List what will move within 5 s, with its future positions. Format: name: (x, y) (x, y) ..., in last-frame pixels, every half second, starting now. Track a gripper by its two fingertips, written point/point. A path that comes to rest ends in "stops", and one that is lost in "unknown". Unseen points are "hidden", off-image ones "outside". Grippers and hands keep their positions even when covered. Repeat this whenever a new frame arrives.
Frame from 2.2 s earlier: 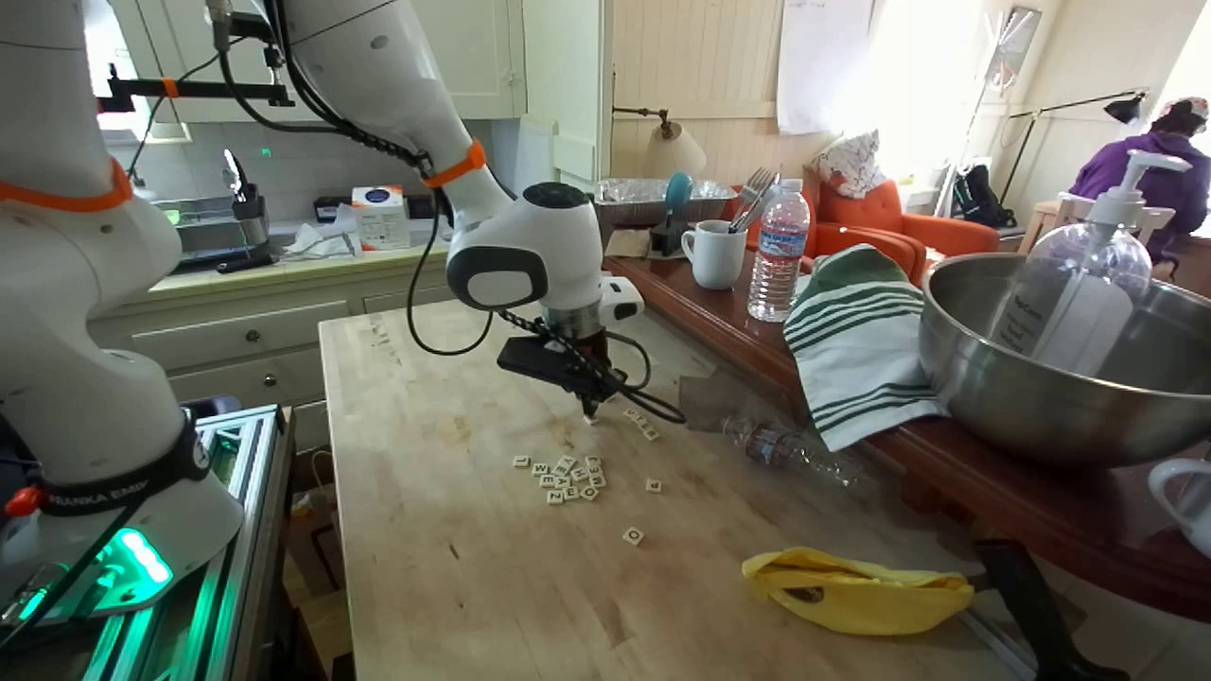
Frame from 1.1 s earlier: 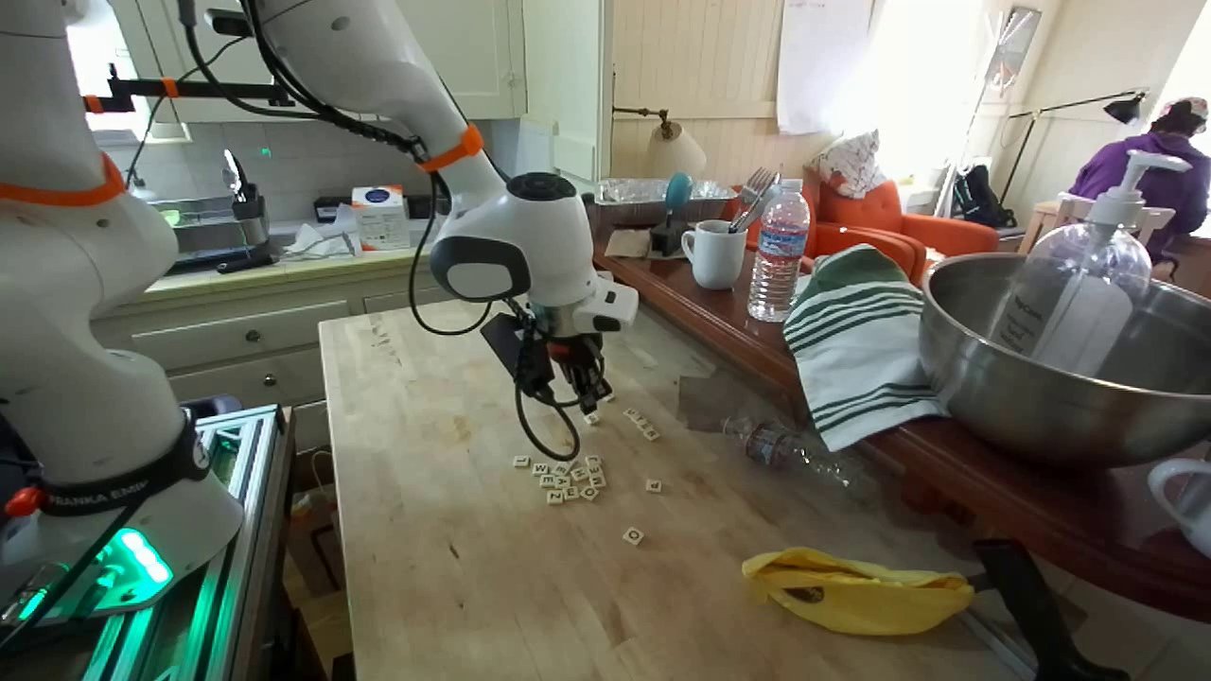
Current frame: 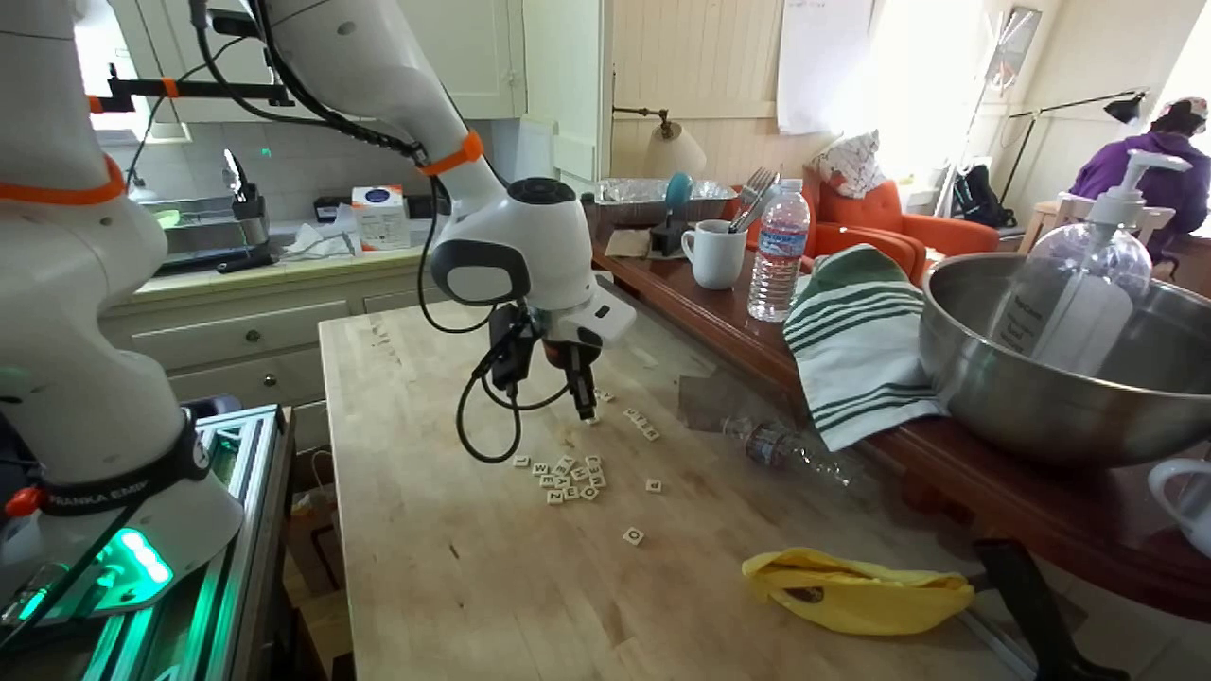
cream letter tile: (590, 418) (591, 418) (595, 418) (598, 416) (600, 413) (601, 411) (605, 408) stops
gripper: (587, 417)/(587, 416) (584, 426)/(584, 425) (591, 425)/(591, 425) (602, 415)/(601, 415) (600, 412)/(600, 412) (597, 414)/(597, 413) (605, 410)/(604, 410) (618, 405)/(617, 405) stops

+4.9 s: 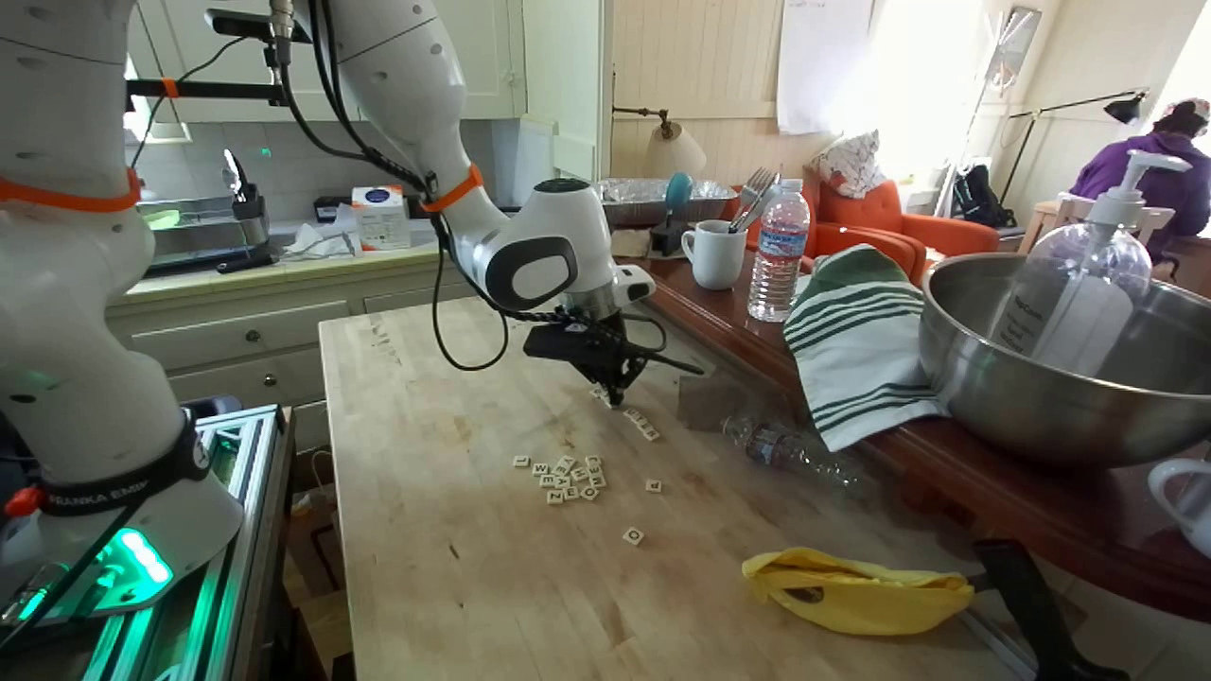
gripper: (618, 401)/(618, 400) (620, 399)/(619, 399) (620, 399)/(619, 399) (620, 399)/(619, 399) (619, 398)/(619, 399) (618, 397)/(618, 397) (614, 393)/(613, 393) (610, 389)/(610, 389) (605, 383)/(604, 383) stops

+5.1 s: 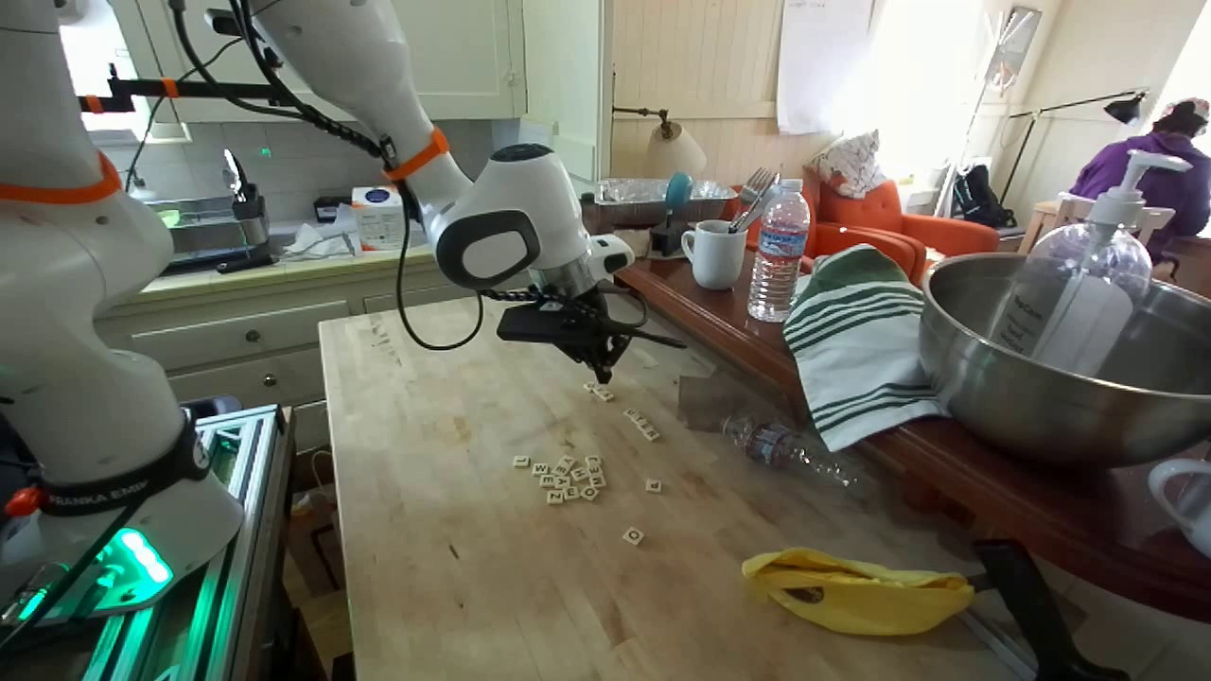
cream letter tile: (632, 414) (632, 414) (632, 414) (632, 414) (630, 415) (617, 425) (615, 444) stops
gripper: (607, 379)/(606, 379) (621, 387)/(620, 387) (631, 400)/(631, 400) (634, 406)/(634, 406) (636, 408)/(635, 408) (620, 418)/(620, 418) (623, 441)/(623, 440) (644, 423)/(644, 422) (658, 411)/(657, 411) (659, 426)/(658, 425) (655, 434)/(654, 434)

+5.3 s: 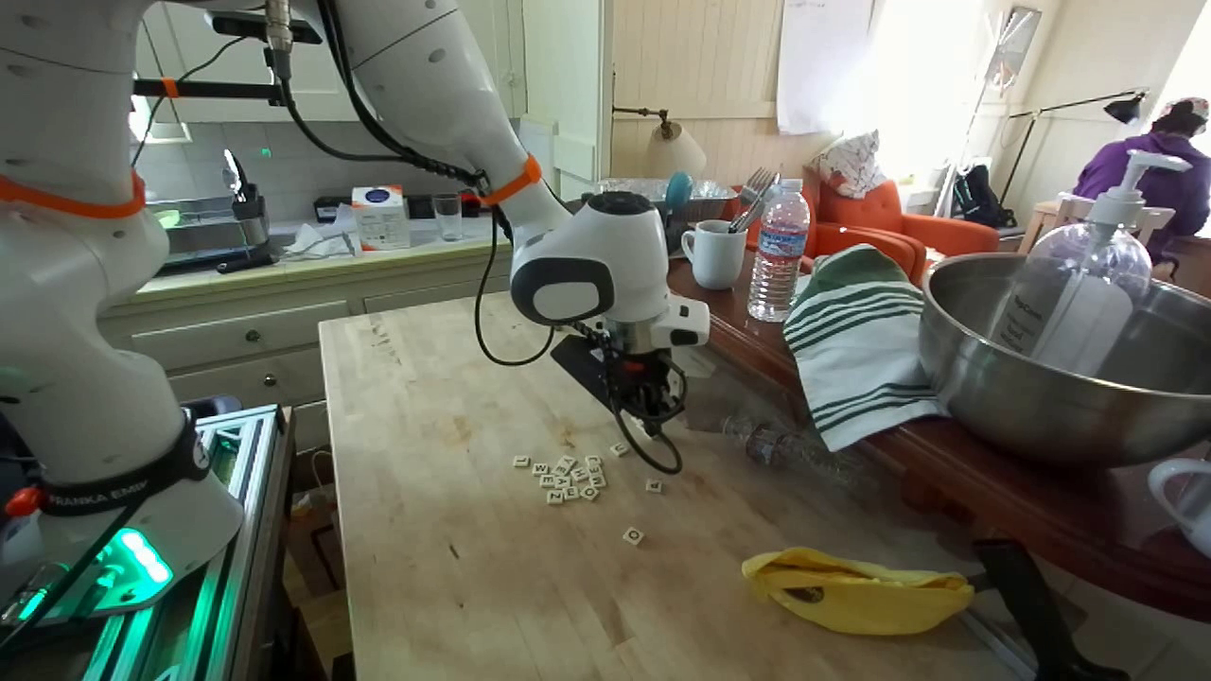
cream letter tile: (641, 424) (639, 420) (636, 417) (634, 414) (630, 411) (626, 407) stops
cream letter tile: (651, 433) (648, 430) (644, 427) (641, 423) (638, 420) (634, 417) stops
gripper: (654, 432)/(653, 432) (651, 426)/(650, 426) (649, 423)/(648, 423) (646, 419)/(646, 419) (644, 416)/(643, 416) (640, 414)/(640, 413) (629, 411)/(629, 410) (622, 398)/(622, 398) stops

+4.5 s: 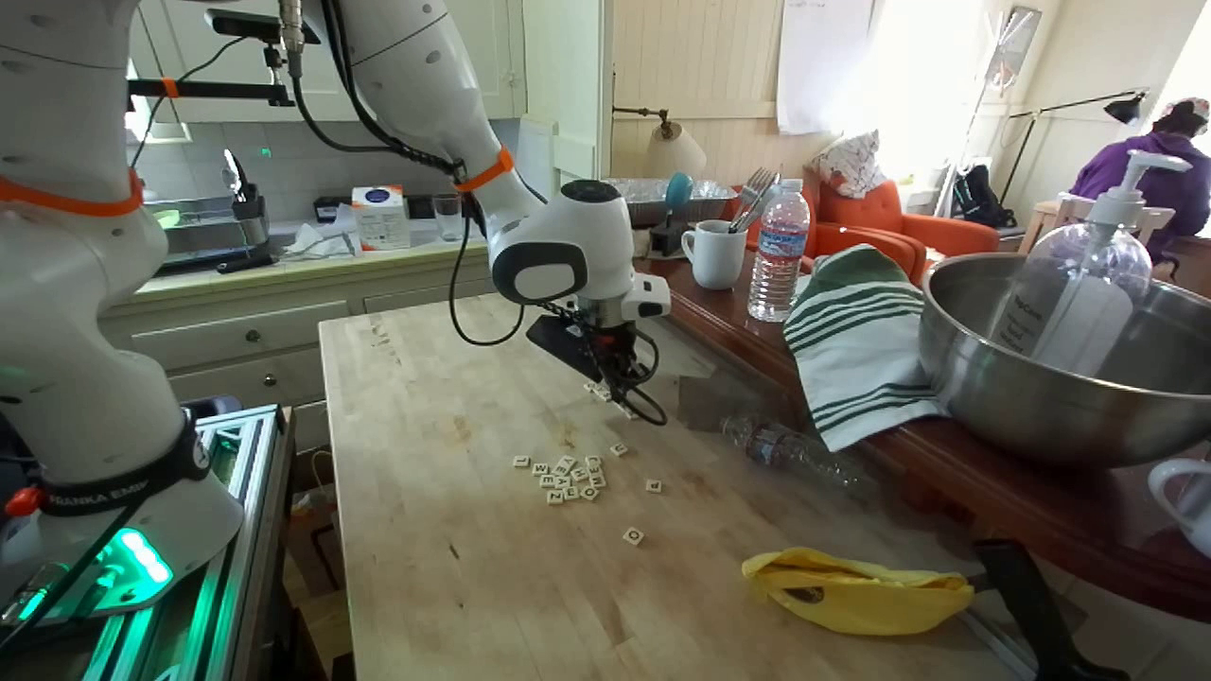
gripper: (619, 399)/(619, 399) (617, 399)/(617, 399) (617, 399)/(616, 399) (616, 399)/(615, 398) (615, 398)/(614, 397) (614, 397)/(614, 396) (622, 386)/(621, 385) (632, 403)/(632, 403) (638, 413)/(637, 412) stops

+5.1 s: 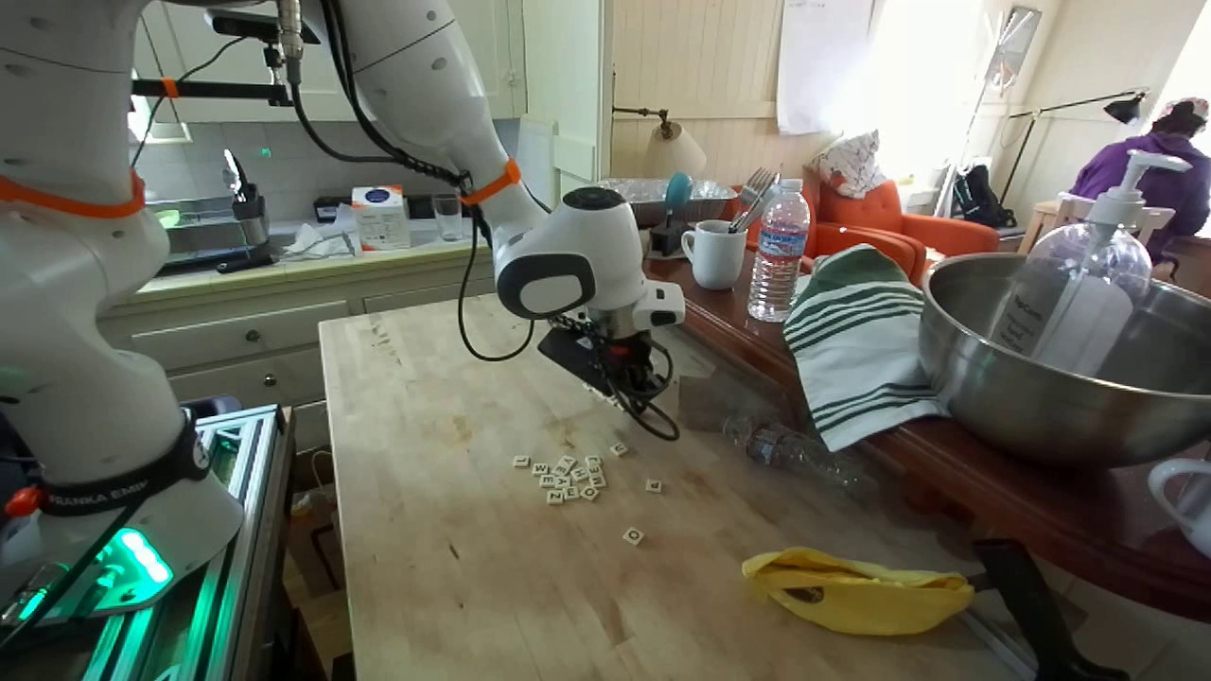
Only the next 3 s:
gripper: (640, 410)/(640, 410) (639, 409)/(639, 409) (638, 407)/(637, 407) (637, 403)/(637, 403) (630, 385)/(624, 383) (617, 381)/(589, 366) (616, 379)/(577, 358)

